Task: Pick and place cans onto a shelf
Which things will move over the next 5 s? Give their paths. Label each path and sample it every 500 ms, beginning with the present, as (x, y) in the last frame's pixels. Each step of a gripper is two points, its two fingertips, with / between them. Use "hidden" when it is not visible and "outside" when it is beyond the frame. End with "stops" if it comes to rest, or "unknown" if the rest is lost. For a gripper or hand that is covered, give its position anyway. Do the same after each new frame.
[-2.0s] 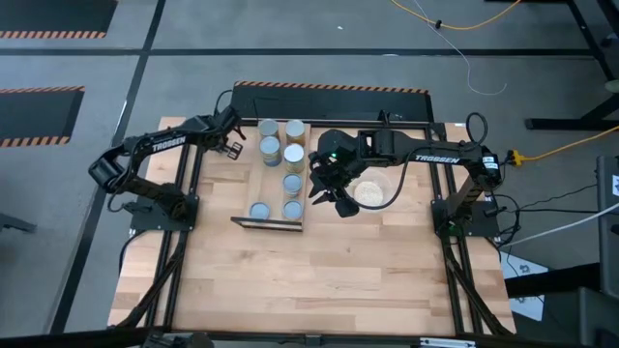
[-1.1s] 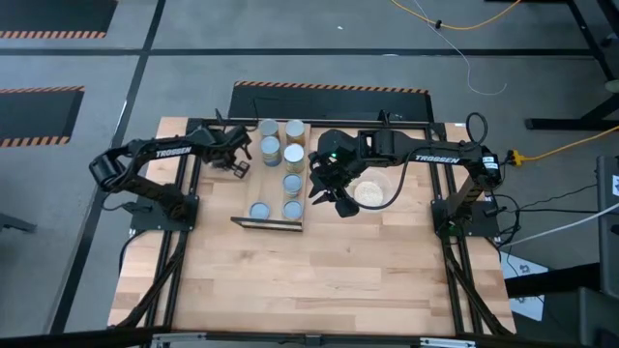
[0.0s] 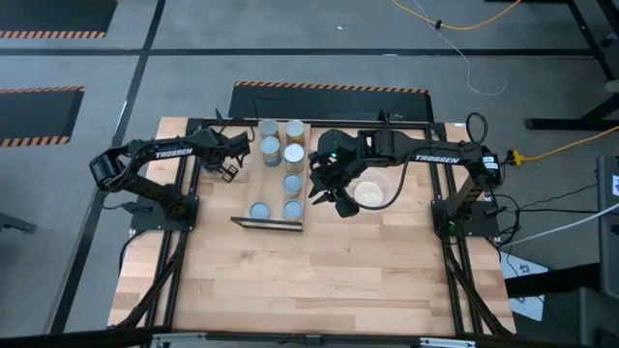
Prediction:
small can with blue label: (211, 164) (213, 166) (217, 168) (220, 163) (222, 156) (222, 155) (223, 154) (227, 155) (227, 160) (226, 160) (224, 153)
robot's left gripper: (209, 162)/(209, 162) (212, 166)/(212, 166) (218, 173)/(218, 173) (223, 152)/(223, 152) (229, 145)/(229, 145) (231, 145)/(231, 145) (235, 144)/(235, 144) (238, 146)/(238, 146) (242, 157)/(242, 157) (237, 153)/(237, 153) (223, 139)/(223, 139)

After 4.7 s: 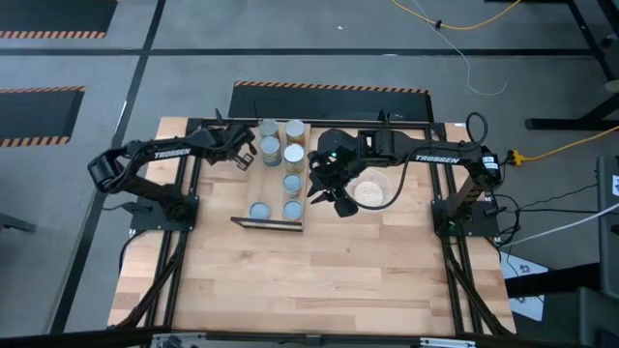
small can with blue label: (225, 158) (223, 149) (221, 141) (221, 139) (221, 139) (221, 140) (221, 147) (221, 163) (218, 175) (214, 186) (210, 198)
robot's left gripper: (233, 147)/(233, 147) (221, 133)/(221, 133) (223, 128)/(223, 128) (222, 132)/(222, 132) (228, 123)/(231, 124) (224, 122)/(229, 123) (221, 137)/(226, 139) (225, 169)/(229, 171) (230, 151)/(235, 154) (214, 176)/(218, 179) (214, 189)/(219, 192)
robot's right gripper: (312, 204)/(309, 198) (312, 204)/(309, 198) (311, 204)/(308, 197) (311, 204)/(308, 197) (311, 204)/(308, 197) (311, 204)/(308, 197) (311, 204)/(308, 197) (311, 204)/(308, 197) (310, 203)/(307, 197) (308, 206)/(305, 199) (311, 229)/(306, 223)

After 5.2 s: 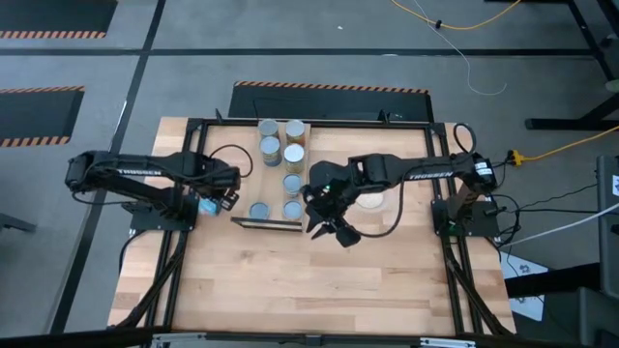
small can with blue label: (208, 206) (202, 227) (197, 247) (191, 271) (184, 289) (177, 305) stops
robot's left gripper: (215, 191)/(219, 194) (209, 215)/(214, 218) (191, 227)/(196, 231) (190, 244)/(194, 248) (201, 277)/(204, 281) (193, 310)/(196, 315) (183, 313)/(187, 318) (166, 317)/(171, 322) (192, 322)/(194, 327) (194, 318)/(192, 325) (192, 313)/(188, 319)
robot's right gripper: (312, 238)/(308, 232) (309, 261)/(304, 255) (295, 291)/(290, 285) (267, 305)/(263, 299) (268, 305)/(264, 298) (277, 313)/(273, 307) stops

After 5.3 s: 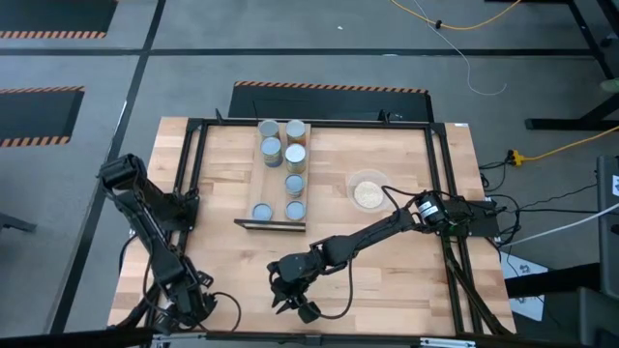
small can with blue label: hidden hidden hidden hidden (222, 279) (225, 255) (218, 224) (214, 219) (211, 217) (207, 215) (221, 195)
robot's left gripper: (185, 312)/(181, 317) (174, 313)/(170, 318) (178, 315)/(178, 315) (203, 313)/(203, 313) (224, 301)/(224, 301) (238, 274)/(238, 274) (229, 228)/(229, 229) (219, 200)/(220, 201) (219, 198)/(219, 198) (215, 217)/(215, 217) (229, 202)/(229, 202)
robot's right gripper: (277, 313)/(273, 307) (277, 313)/(273, 307) (284, 319)/(279, 313) (298, 315)/(293, 309) (306, 307)/(302, 301) (313, 304)/(309, 297) stops

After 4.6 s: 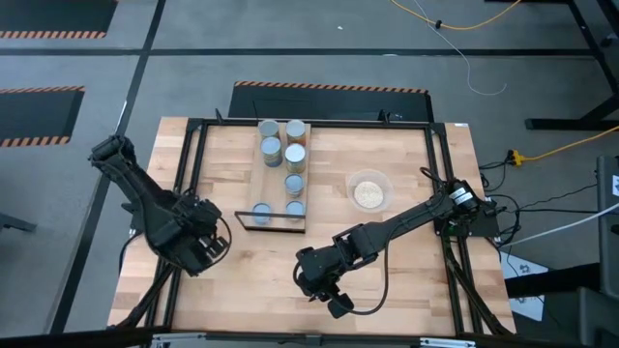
small can with blue label: (207, 215) (223, 192) (236, 175) (254, 178) (261, 183) stops
robot's left gripper: (215, 219)/(216, 219) (231, 196)/(231, 197) (243, 174)/(243, 174) (266, 172)/(266, 172) (267, 177)/(268, 177) (268, 180)/(269, 180) (267, 180)/(269, 181) (266, 176)/(269, 178) (279, 175)/(283, 179) (281, 179)/(283, 183) (258, 169)/(260, 174)
robot's right gripper: (311, 301)/(307, 294) (310, 301)/(306, 294) (315, 290)/(312, 284) (315, 269)/(311, 262) (311, 264)/(308, 256) (310, 264)/(307, 257) (310, 264)/(307, 257) (310, 264)/(307, 257) (310, 264)/(307, 257) (308, 258)/(305, 250) (321, 240)/(319, 232)

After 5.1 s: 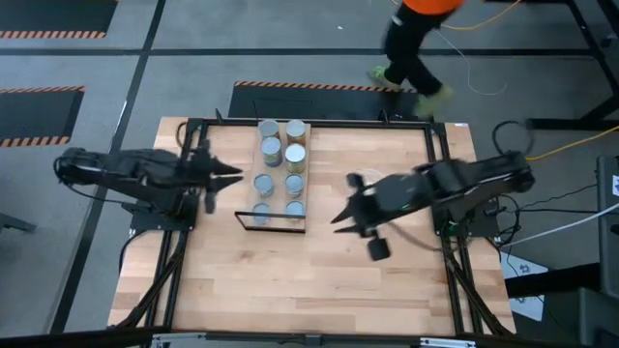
robot's left gripper: (248, 171)/(248, 176) (240, 193)/(239, 199) (247, 202)/(246, 207) (247, 185)/(248, 191) (250, 183)/(251, 188) (251, 189)/(251, 194) stops
robot's right gripper: (331, 234)/(329, 226) (367, 218)/(364, 209) (379, 216)/(376, 208) (396, 203)/(393, 195) (404, 204)/(402, 196) (413, 206)/(410, 198) (404, 211)/(402, 204) (391, 205)/(391, 198) (387, 187)/(388, 181) stops

